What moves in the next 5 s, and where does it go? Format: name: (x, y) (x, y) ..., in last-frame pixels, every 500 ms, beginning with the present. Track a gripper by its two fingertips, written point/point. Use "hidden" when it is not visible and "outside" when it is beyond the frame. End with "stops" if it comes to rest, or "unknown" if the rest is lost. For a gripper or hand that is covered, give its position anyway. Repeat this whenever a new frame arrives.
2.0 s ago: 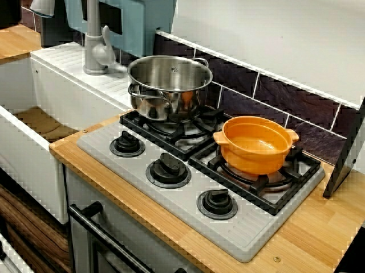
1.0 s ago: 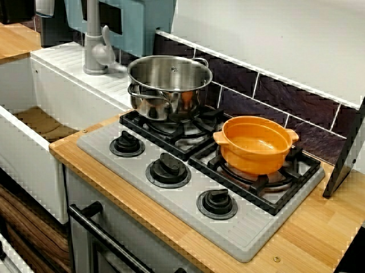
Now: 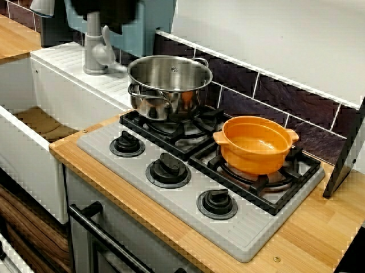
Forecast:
black robot gripper: (85, 13)/(120, 23) (136, 13)/(175, 25) (149, 13)/(188, 24) (149, 13)/(188, 24) (169, 29)/(212, 47) (234, 80)/(269, 110) (256, 88)/(284, 115) (266, 88)/(287, 111) (266, 102)/(286, 125) (267, 108)/(286, 132) (276, 124)/(294, 149)

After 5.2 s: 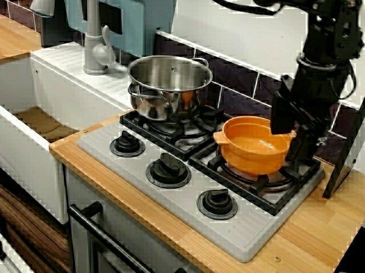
orange pot with two handles: (255, 145) (255, 145) (255, 145) (255, 145) (255, 145) (255, 145) (255, 145) (263, 142) stops
black robot gripper: (281, 132)/(298, 158) (277, 134)/(294, 161) (271, 137)/(289, 164) (265, 140)/(283, 167) (268, 144)/(286, 172) (271, 149)/(285, 173) (274, 151)/(282, 169) (276, 151)/(280, 165) (269, 145)/(278, 161) (256, 128)/(274, 150) (253, 118)/(261, 140)

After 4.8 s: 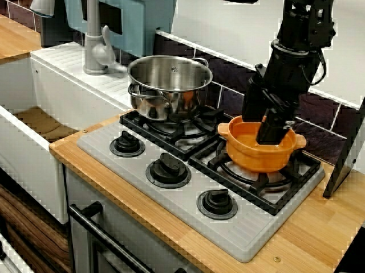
orange pot with two handles: (261, 143) (261, 143) (261, 143) (261, 143) (261, 143) (261, 143) (261, 143) (261, 143) (261, 143) (256, 140) (249, 136)
black robot gripper: (252, 120)/(268, 143) (256, 114)/(251, 137) (239, 107)/(230, 129) (232, 115)/(220, 138) (249, 124)/(234, 146) (255, 117)/(243, 140) (262, 126)/(249, 156) (266, 133)/(250, 165) (270, 139)/(252, 168) (261, 144)/(250, 163) (252, 144)/(244, 158)

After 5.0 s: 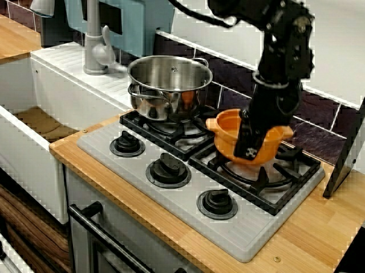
orange pot with two handles: (249, 136) (243, 118) (250, 133) (252, 146) (252, 147) (252, 147) (252, 147) (252, 147) (252, 147) (252, 147) (253, 151)
black robot gripper: (252, 144)/(244, 158) (245, 125)/(238, 138) (254, 140)/(246, 154) (250, 150)/(246, 169) (237, 140)/(240, 164) (226, 121)/(234, 144) (219, 109)/(235, 131) (216, 107)/(241, 129) (218, 111)/(243, 131) (221, 117)/(244, 135) (226, 125)/(240, 135)

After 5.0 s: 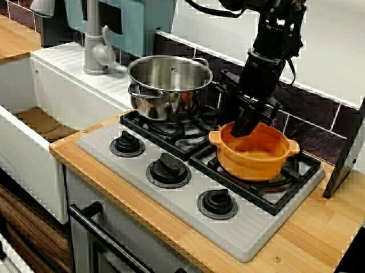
orange pot with two handles: (253, 151) (252, 153) (233, 117) (231, 110) (228, 104) (230, 103) (241, 118) (248, 132) (247, 138) (248, 144) (248, 145)
black robot gripper: (226, 125)/(240, 135) (226, 126)/(232, 133) (208, 89)/(212, 96) (204, 86)/(209, 91) (199, 82)/(205, 86) (200, 81)/(207, 85) (216, 92)/(220, 98) (243, 103)/(242, 109) (244, 109)/(242, 115) (249, 112)/(245, 122) (254, 108)/(247, 124)

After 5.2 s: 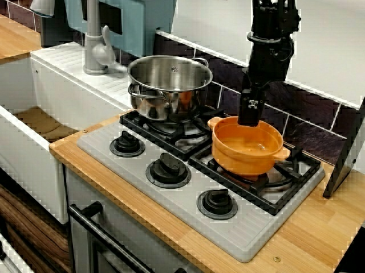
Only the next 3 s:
black robot gripper: (256, 106)/(248, 125) (273, 115)/(260, 132) (285, 123)/(268, 139) (295, 134)/(273, 148) (294, 135)/(271, 148) (291, 134)/(269, 147) (288, 135)/(267, 149)

